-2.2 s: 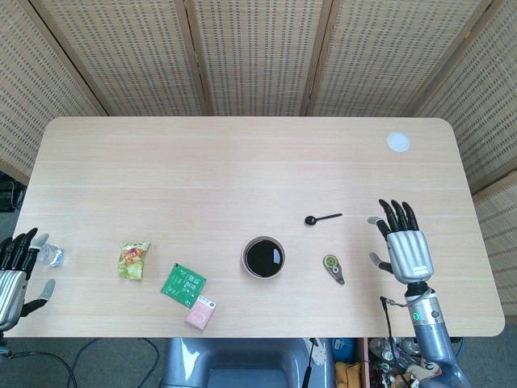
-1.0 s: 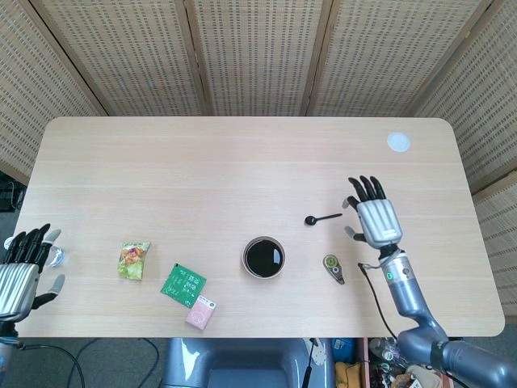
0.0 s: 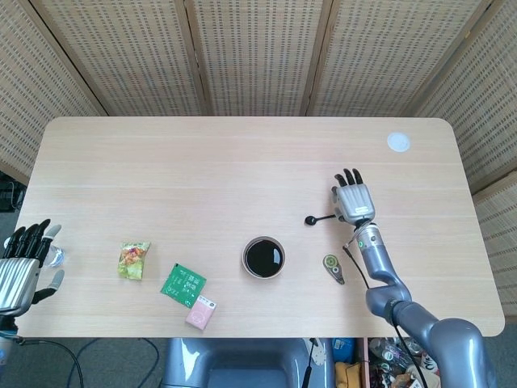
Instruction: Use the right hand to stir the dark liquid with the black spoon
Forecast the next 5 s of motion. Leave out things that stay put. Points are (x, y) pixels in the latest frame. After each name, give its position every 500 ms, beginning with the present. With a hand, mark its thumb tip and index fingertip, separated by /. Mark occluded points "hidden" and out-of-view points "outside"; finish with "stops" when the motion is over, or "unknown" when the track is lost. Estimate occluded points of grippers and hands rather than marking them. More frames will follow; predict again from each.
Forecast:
black spoon: (322, 217) (322, 217) (322, 217) (322, 217) (322, 217) (322, 218) (322, 219) (321, 218) (315, 212) (304, 205) (299, 205)
left hand: (62, 272)/(60, 226) (60, 273)/(58, 227) (58, 274)/(56, 228) (58, 274)/(56, 229) (58, 275)/(55, 230) (55, 275)/(53, 230) (54, 276)/(50, 231) (52, 276)/(47, 231) stops
right hand: (337, 211)/(334, 200) (334, 216)/(329, 204) (334, 217)/(328, 206) (336, 217)/(330, 207) (338, 217)/(332, 208) (337, 217)/(333, 209) (337, 216)/(333, 209) (335, 215)/(331, 208) (331, 209)/(327, 203) (321, 198)/(316, 193) (316, 196)/(312, 190)

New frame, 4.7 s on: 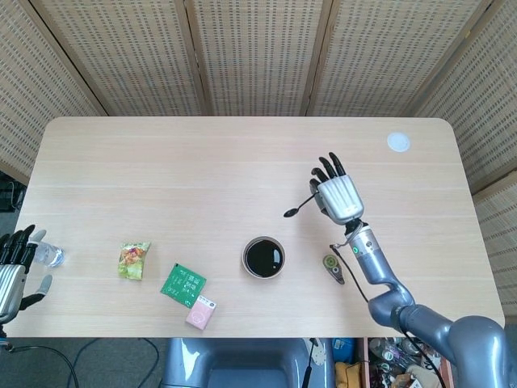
black spoon: (301, 205) (297, 206) (290, 222) (281, 239) (274, 248) (270, 250) (268, 251) (267, 256) stops
left hand: (50, 276)/(45, 231) (48, 277)/(44, 232) (50, 278)/(45, 233) (50, 279)/(46, 234) (49, 280)/(45, 234) (48, 282)/(44, 237) (43, 283)/(40, 238) stops
right hand: (317, 196)/(313, 191) (315, 196)/(311, 190) (302, 212)/(298, 204) (289, 228)/(284, 219) (277, 237)/(271, 229) (272, 239)/(267, 231) (269, 242)/(263, 234) (267, 247)/(260, 239) (267, 249)/(260, 242) (270, 246)/(263, 238) (267, 250)/(261, 242)

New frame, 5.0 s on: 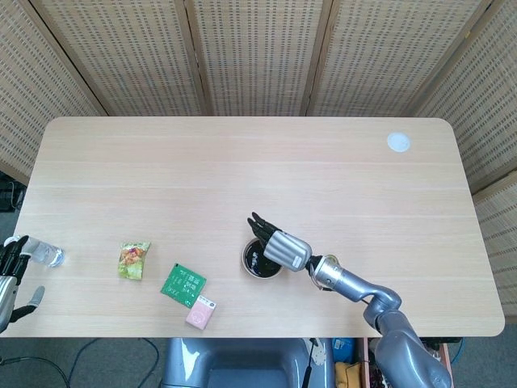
black spoon: (267, 259) (262, 258) (269, 251) (267, 258) (262, 256) (269, 251) (271, 257) (266, 258) (268, 252) (269, 249) (270, 246)
right hand: (267, 250)/(261, 242) (262, 249)/(255, 242) (270, 241)/(263, 234) (267, 248)/(261, 242) (263, 246)/(256, 240) (270, 240)/(264, 233) (271, 246)/(264, 240) (266, 248)/(259, 241) (269, 245)/(257, 235) (270, 236)/(256, 220) (284, 228)/(266, 205)

